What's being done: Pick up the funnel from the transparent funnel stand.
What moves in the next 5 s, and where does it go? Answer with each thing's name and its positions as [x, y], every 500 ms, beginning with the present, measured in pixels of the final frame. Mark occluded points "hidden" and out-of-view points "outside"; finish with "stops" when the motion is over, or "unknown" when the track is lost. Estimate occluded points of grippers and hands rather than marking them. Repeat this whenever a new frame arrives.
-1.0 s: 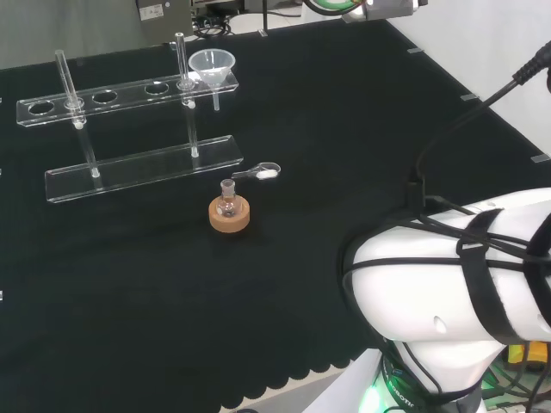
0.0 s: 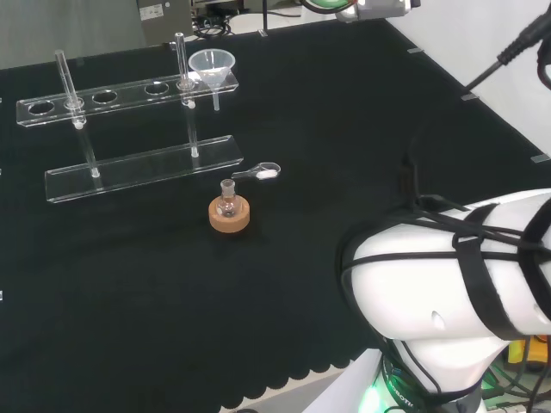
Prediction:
robot's hand: outside outside outside outside outside [214, 18] [209, 35] [202, 44] [197, 55] [200, 61] [205, 67]

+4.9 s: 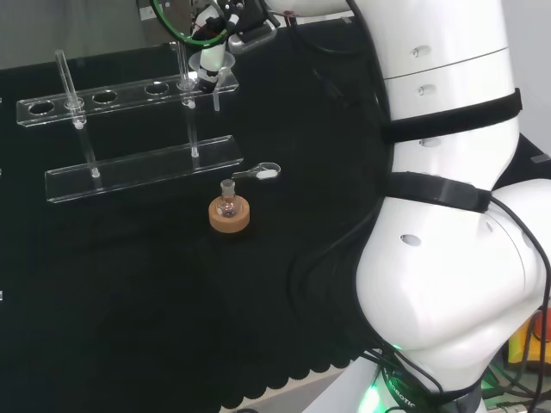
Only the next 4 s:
translucent plastic funnel: [213, 71] [213, 71] [213, 71] [213, 71] [214, 74] [214, 65] [213, 48] [216, 25] [226, 24]
robot's hand: [205, 67] [205, 66] [203, 61] [204, 66] [205, 67] [209, 69] [207, 47] [211, 23] [220, 23]

